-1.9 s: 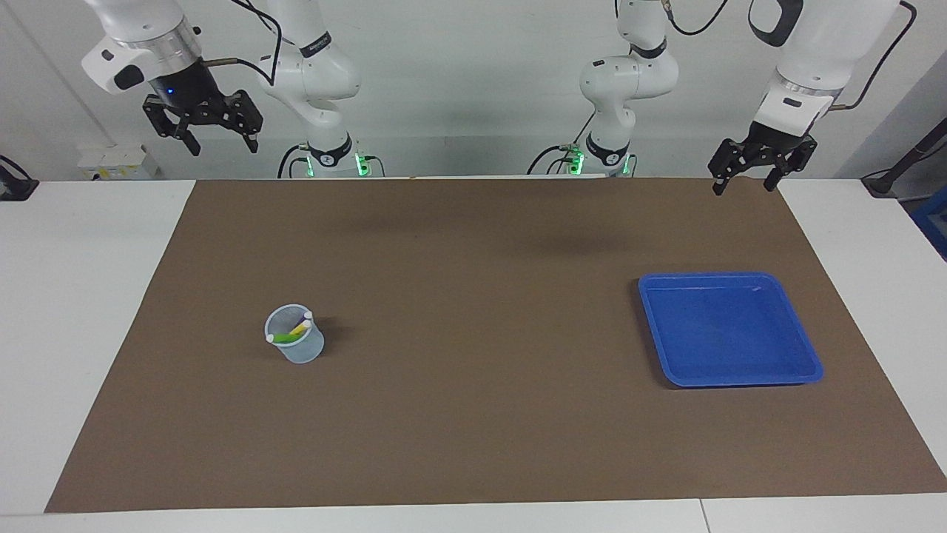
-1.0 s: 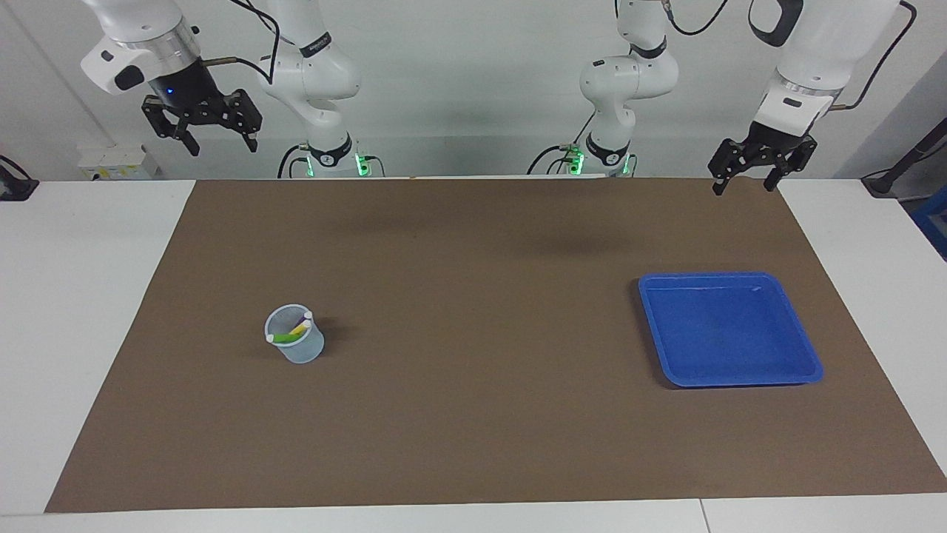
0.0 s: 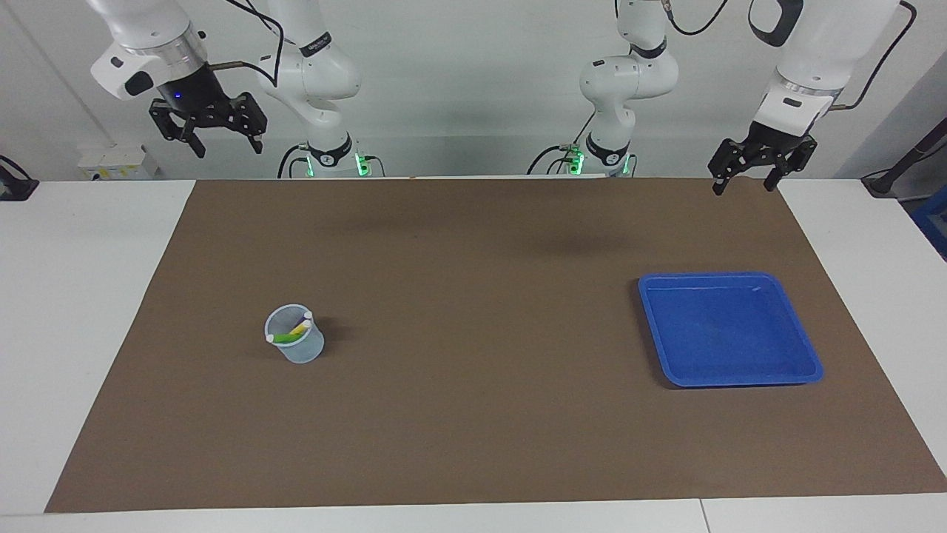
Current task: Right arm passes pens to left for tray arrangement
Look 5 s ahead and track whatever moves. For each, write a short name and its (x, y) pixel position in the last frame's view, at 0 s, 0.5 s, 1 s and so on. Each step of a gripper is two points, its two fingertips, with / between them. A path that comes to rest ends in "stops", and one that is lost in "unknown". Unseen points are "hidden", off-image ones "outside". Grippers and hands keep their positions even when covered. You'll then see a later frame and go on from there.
robot's left gripper: (720, 191)/(768, 187) (720, 191)/(768, 187) (723, 191)/(770, 187) (723, 191)/(770, 187) (718, 191)/(766, 187) (712, 201)/(758, 197) (708, 209)/(753, 204) (722, 207)/(768, 201) (723, 202)/(769, 196) stops
robot's right gripper: (204, 154)/(257, 150) (231, 186)/(284, 180) (246, 233)/(298, 228) (265, 255)/(315, 260) (279, 290)/(325, 295) (283, 305)/(324, 309) (290, 313)/(324, 315) (297, 319)/(321, 319) (302, 320)/(317, 320) (301, 317)/(310, 318) (291, 311)/(301, 311)

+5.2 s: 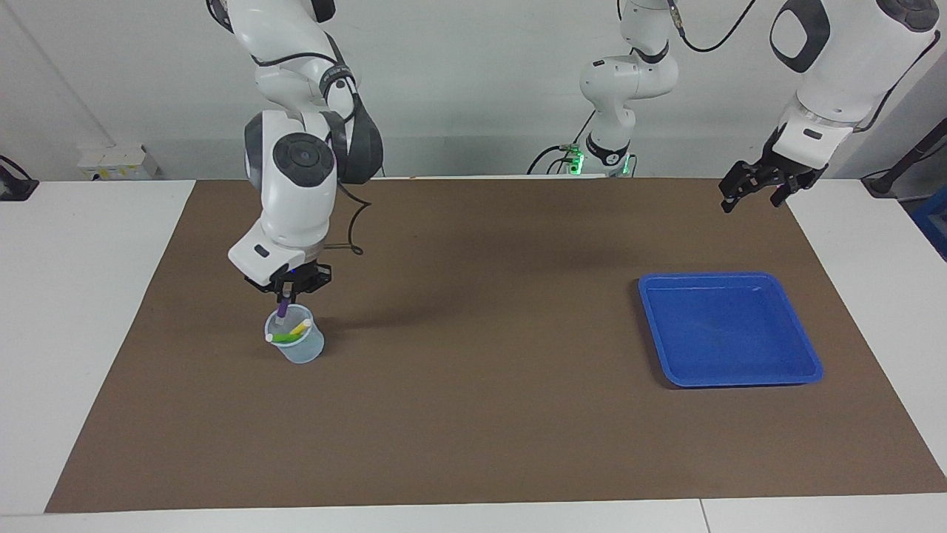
purple pen: (281, 314) (301, 280) (366, 283) (430, 280) (478, 267) (514, 251) (537, 238) (546, 232) (549, 229) stops
robot's left gripper: (729, 208)/(774, 202) (714, 211)/(752, 200) (678, 209)/(699, 191) (645, 211)/(643, 185) (625, 221)/(611, 191) (593, 230)/(573, 204) (565, 239)/(546, 215) (544, 241)/(537, 232) (545, 242)/(537, 232) (543, 240)/(539, 234) (548, 234)/(545, 229)
robot's right gripper: (281, 299)/(292, 300) (292, 263)/(303, 263) (358, 262)/(369, 260) (412, 257)/(420, 257) (452, 248)/(457, 249) (489, 232)/(494, 235) (511, 220)/(515, 223) (522, 215)/(526, 219) stops

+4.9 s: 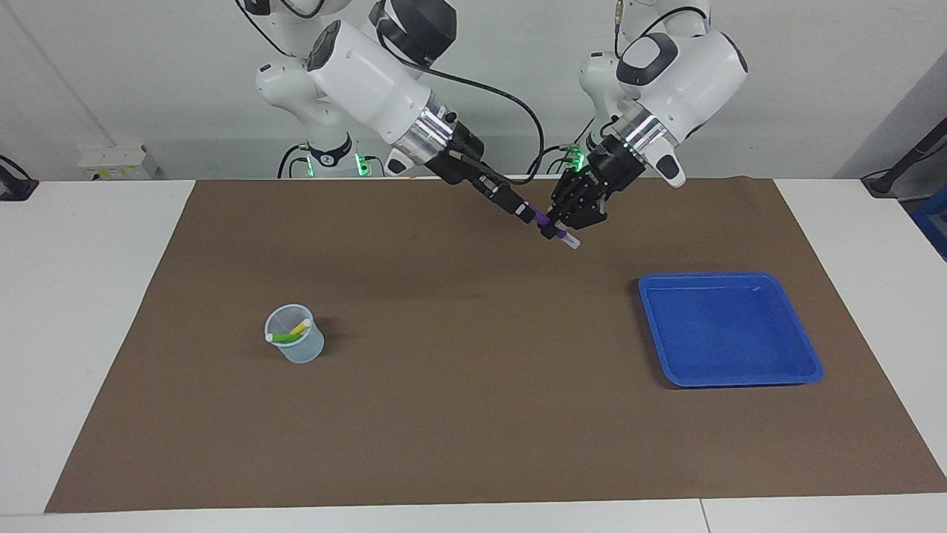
purple pen: (552, 227) (556, 223) (566, 225) (596, 230) (656, 251) (684, 275) (696, 301) (688, 324) stops
robot's left gripper: (547, 235)/(544, 230) (553, 234)/(552, 229) (557, 233)/(559, 230) (592, 237)/(597, 235) (647, 254)/(654, 253) (671, 278)/(679, 278) (683, 310)/(691, 309) (684, 326)/(691, 325) stops
robot's right gripper: (522, 210)/(532, 218) (487, 201)/(515, 218) (404, 202)/(450, 207) (325, 235)/(375, 232) (312, 262)/(361, 257) (301, 285)/(348, 278) (304, 304)/(340, 296) (292, 317)/(322, 308) (290, 324)/(317, 315) stops

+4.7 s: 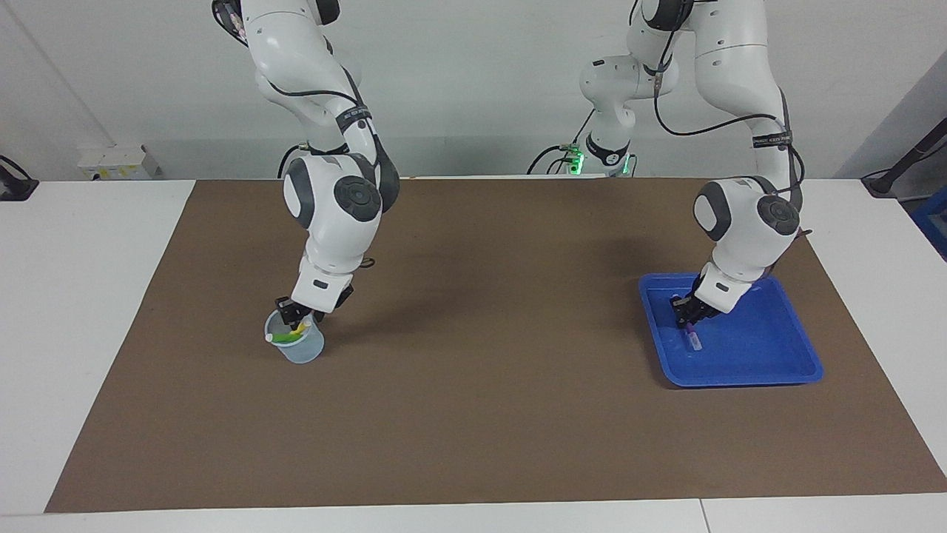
yellow pen: (297, 335) (296, 336) (294, 336) (294, 336) (294, 336) (294, 335) (295, 322) (303, 285) (335, 247) (398, 239) (467, 232)
robot's left gripper: (681, 327)/(688, 326) (674, 327)/(694, 325) (673, 329)/(709, 325) (693, 336)/(732, 332) (724, 343)/(766, 338) (756, 329)/(805, 326) (763, 275)/(816, 274) (742, 238)/(792, 237) (722, 221)/(770, 221) (714, 196)/(761, 196) (696, 195)/(736, 191)
robot's right gripper: (293, 327)/(317, 320) (295, 327)/(315, 320) (296, 327)/(311, 322) (296, 328)/(311, 323) (299, 327)/(307, 324) (299, 327)/(307, 324) (299, 308)/(308, 305) (290, 264)/(300, 262) (320, 239)/(330, 237) (380, 225)/(389, 224) (442, 219)/(449, 220)

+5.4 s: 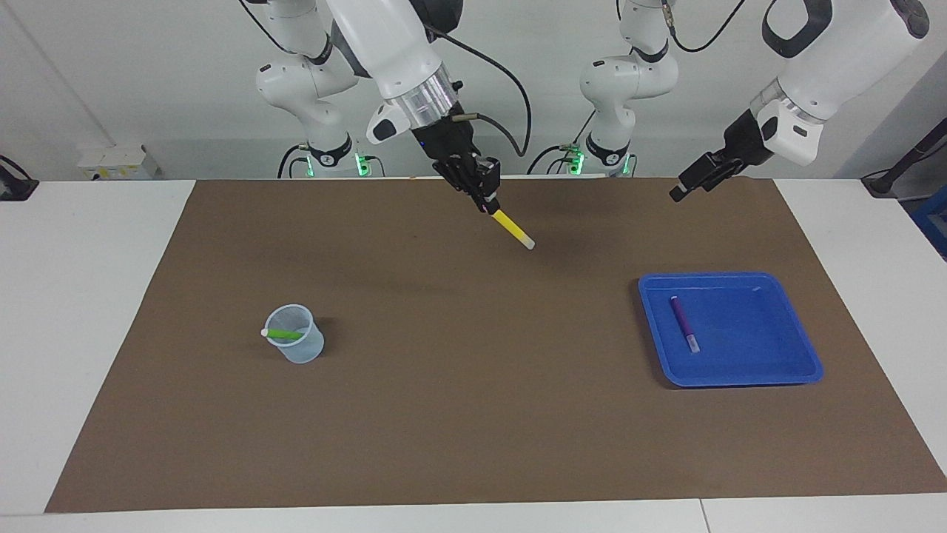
yellow pen: (511, 227) (531, 213) (554, 196) (564, 191) (568, 189) (570, 188) (571, 189) (573, 191) (580, 190) (592, 191) (618, 199)
robot's left gripper: (677, 197)/(705, 188) (661, 202)/(671, 181) (645, 216)/(644, 190) (612, 214)/(608, 187) (586, 207)/(585, 182) (580, 204)/(579, 186) (576, 197)/(576, 191) (577, 197)/(576, 191) (585, 197)/(585, 191) (594, 196)/(594, 191) (627, 206)/(627, 201)
robot's right gripper: (487, 210)/(494, 211) (507, 196)/(512, 199) (530, 179)/(534, 184) (541, 172)/(544, 178) (547, 171)/(549, 177) (551, 172)/(554, 178) (552, 173)/(555, 178) (553, 173)/(555, 178) (559, 173)/(561, 179) (566, 173)/(568, 178) (549, 161)/(559, 185)

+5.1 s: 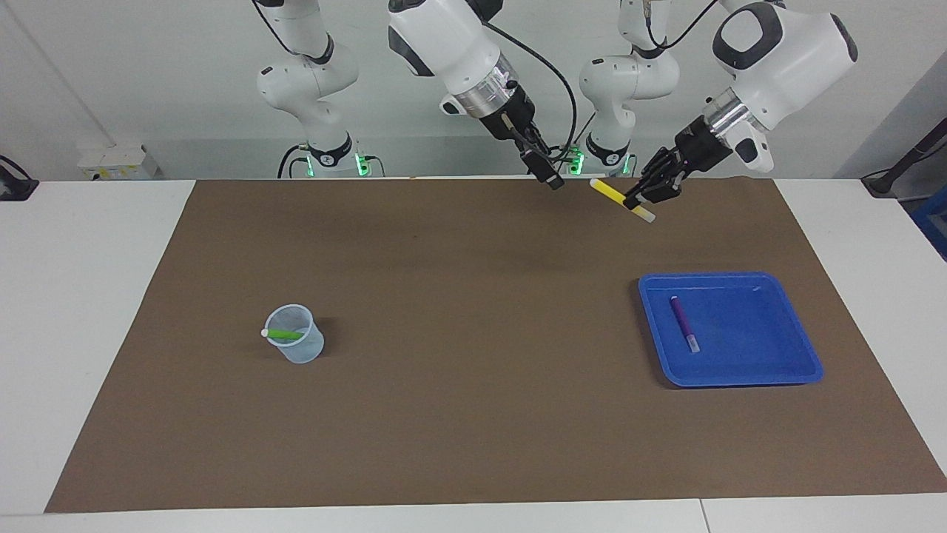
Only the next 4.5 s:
yellow pen: (623, 200) (650, 207) (689, 220) (730, 251) (735, 273) (736, 284) (728, 303) (722, 312) stops
robot's left gripper: (629, 206)/(628, 201) (654, 213)/(657, 210) (691, 223)/(697, 222) (730, 255)/(738, 255) (735, 274)/(744, 276) (735, 287)/(743, 288) (729, 312)/(737, 313) (723, 315)/(730, 315) stops
robot's right gripper: (548, 158)/(559, 185) (525, 152)/(548, 178) (495, 158)/(529, 175) (442, 181)/(482, 192) (368, 213)/(415, 215) (286, 254)/(330, 236) (257, 279)/(288, 255) (248, 304)/(274, 278) (256, 326)/(273, 301) (271, 333)/(281, 311)

